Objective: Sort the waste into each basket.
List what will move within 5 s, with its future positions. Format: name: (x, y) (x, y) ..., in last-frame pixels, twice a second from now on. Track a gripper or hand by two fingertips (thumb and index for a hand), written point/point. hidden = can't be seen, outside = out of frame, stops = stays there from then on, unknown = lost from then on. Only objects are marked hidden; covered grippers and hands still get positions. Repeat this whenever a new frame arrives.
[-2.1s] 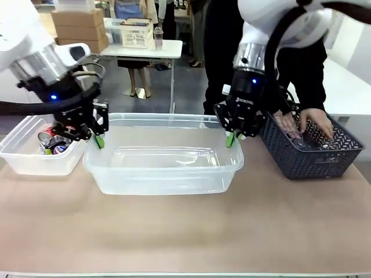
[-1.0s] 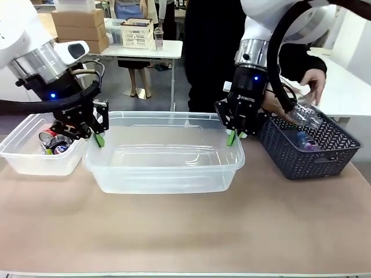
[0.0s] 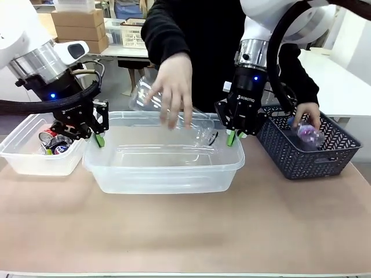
clear plastic bin: (165, 152) (164, 152) (164, 152) (164, 152) (164, 152) (164, 152) (164, 152) (164, 152) (164, 149) (169, 135) (173, 128)
large clear plastic bottle: (173, 114) (166, 145) (166, 158) (166, 162) (166, 162) (166, 162) (166, 162) (166, 162) (166, 158) (170, 144) (174, 136)
small bottle with pink label and blue cap: (307, 133) hidden (167, 65) (149, 138) (152, 147) (154, 150) (154, 151) (154, 151) (154, 148) (160, 134) (165, 126)
clear plastic cup: hidden hidden hidden (307, 151) hidden (152, 114) (155, 126) (155, 126) (156, 124) (162, 113) (166, 109)
hand on the left: (146, 102)/(163, 123) (217, 42)/(217, 64) (165, 61)/(158, 79) (141, 103)/(147, 118) (208, 70)/(205, 101) (134, 100)/(132, 112) (161, 76)/(162, 91) (135, 88)/(135, 110) (127, 90)/(126, 116) (132, 92)/(129, 119) (136, 98)/(132, 124)
hand on the right: (294, 126)/(316, 130) outside (293, 122)/(303, 130) (292, 144)/(305, 152) outside outside outside (219, 89)/(217, 126) (217, 94)/(211, 130) (216, 97)/(205, 127) (215, 99)/(205, 125)
robot's left gripper: (103, 145)/(101, 145) (103, 145)/(101, 146) (103, 145)/(101, 146) (103, 145)/(101, 146) (103, 145)/(101, 146) (103, 145)/(101, 146) (103, 145)/(101, 146) (103, 145)/(101, 146) (103, 145)/(101, 146) (118, 121)/(116, 122) (122, 122)/(121, 123)
robot's right gripper: (232, 145)/(230, 144) (232, 145)/(230, 144) (232, 145)/(230, 144) (232, 145)/(230, 144) (232, 145)/(230, 144) (232, 145)/(230, 144) (232, 145)/(230, 144) (232, 145)/(230, 144) (232, 145)/(230, 144) (230, 128)/(228, 127) (228, 124)/(226, 124)

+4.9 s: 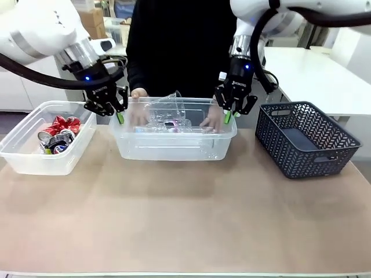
clear plastic bin: (173, 128) (174, 129) (174, 129) (176, 131) (178, 133) (178, 133) (179, 133) (179, 127) (179, 107) (135, 130) (120, 139)
large clear plastic bottle: (174, 136) (174, 136) (174, 136) (177, 138) (178, 140) (179, 140) (180, 140) (180, 133) (169, 111) (122, 130) (109, 137)
small bottle with pink label and blue cap: (165, 126) (165, 127) (165, 127) (167, 130) (168, 131) (169, 132) (170, 132) (172, 126) (176, 106) (144, 130) (133, 140)
clear plastic cup: (166, 109) (166, 111) (166, 111) (168, 112) (170, 114) (170, 114) (171, 114) (174, 109) (182, 89) (149, 113) (138, 126)
hand on the left: (136, 97)/(132, 124) (136, 99)/(133, 126) (135, 99)/(132, 126) (138, 102)/(136, 127) (140, 103)/(138, 128) (141, 103)/(138, 129) (142, 103)/(139, 129) (145, 98)/(143, 122) (143, 81)/(134, 94) (136, 96)/(128, 99) (132, 103)/(125, 105)
hand on the right: (215, 98)/(205, 125) (214, 100)/(206, 127) (213, 100)/(205, 127) (216, 102)/(210, 129) (217, 104)/(212, 131) (218, 104)/(213, 132) (219, 104)/(214, 132) (219, 99)/(213, 127) (223, 89)/(220, 121) (164, 126)/(164, 150) (148, 138)/(150, 158)
robot's left gripper: (123, 122)/(121, 123) (123, 123)/(121, 124) (126, 122)/(118, 125) (133, 112)/(112, 120) (128, 102)/(102, 111) (127, 103)/(101, 112) (127, 102)/(101, 112) (124, 100)/(94, 108) (93, 138)/(58, 139) (92, 131)/(59, 136) outside
robot's right gripper: (229, 124)/(227, 123) (228, 124)/(226, 123) (232, 124)/(223, 122) (243, 106)/(222, 99) (246, 109)/(222, 101) (248, 111)/(223, 103) (248, 111)/(223, 103) (266, 94)/(236, 86) (325, 113)/(287, 107) (312, 111)/(281, 97) outside

